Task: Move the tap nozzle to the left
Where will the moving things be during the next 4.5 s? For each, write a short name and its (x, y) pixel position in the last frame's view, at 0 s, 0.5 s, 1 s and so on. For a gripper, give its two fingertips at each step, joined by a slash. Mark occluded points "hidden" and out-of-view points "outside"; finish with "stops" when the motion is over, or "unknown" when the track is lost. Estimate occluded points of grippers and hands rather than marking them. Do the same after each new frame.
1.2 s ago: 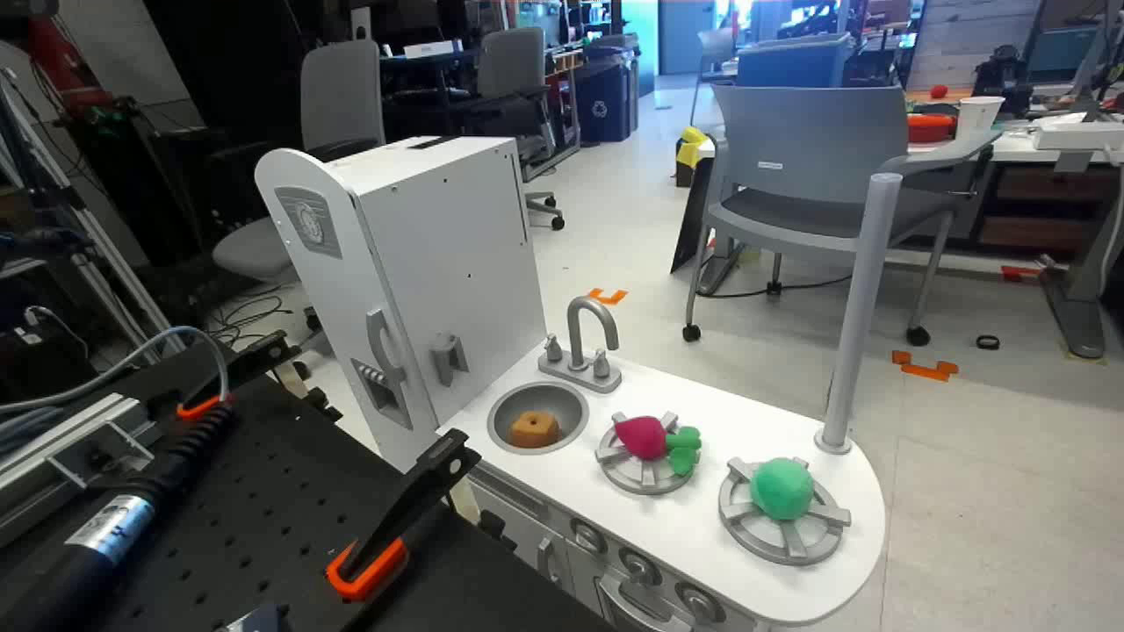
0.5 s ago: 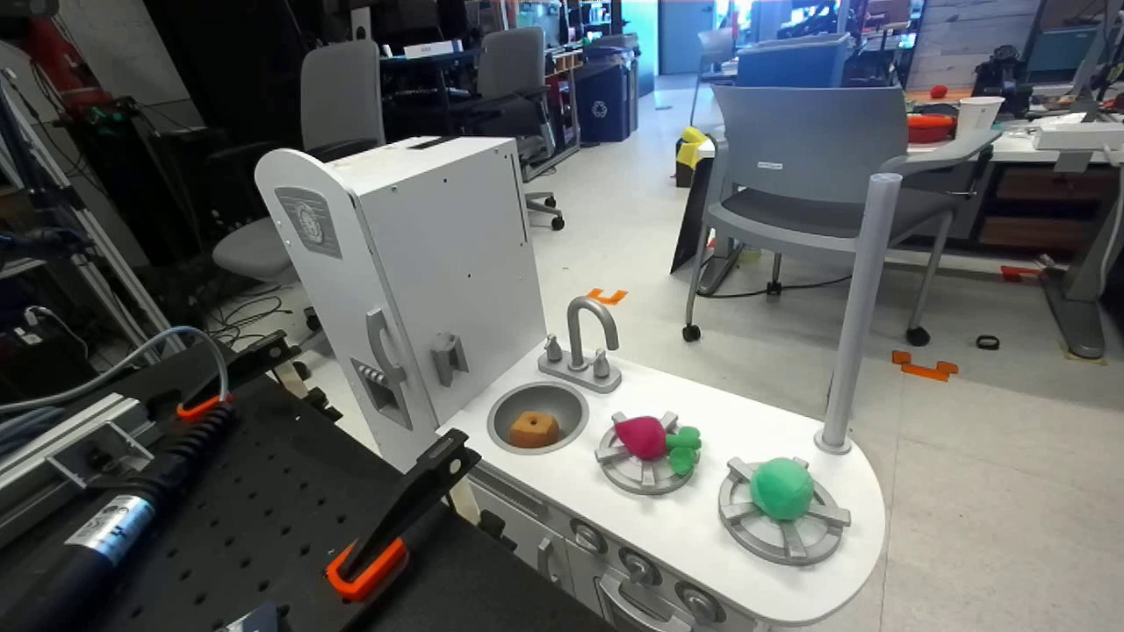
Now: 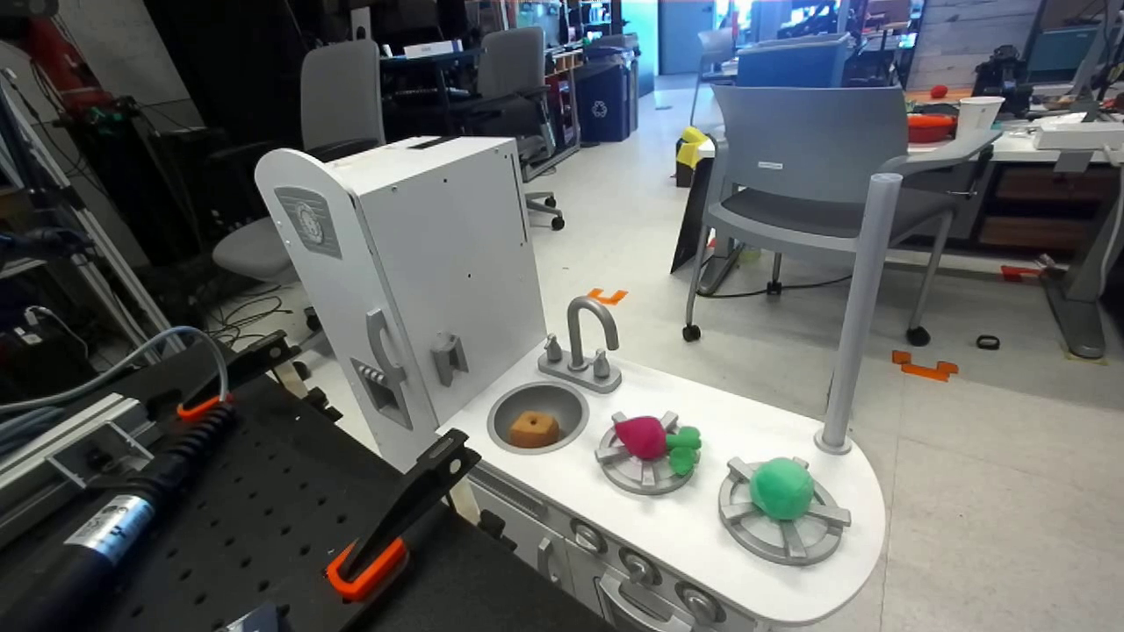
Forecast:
gray curved tap nozzle: (590, 325) (590, 325) (590, 325) (590, 325) (590, 325) (589, 325) (587, 326) (576, 329) (564, 330) (564, 330)
gripper: outside (641, 229)/(545, 225) (678, 310)/(596, 312) (657, 336)/(586, 344) (658, 310)/(598, 327) (639, 322)/(584, 340) (613, 331)/(567, 346) (583, 367)/(566, 370) (524, 392)/(523, 391) (516, 367)/(480, 359)

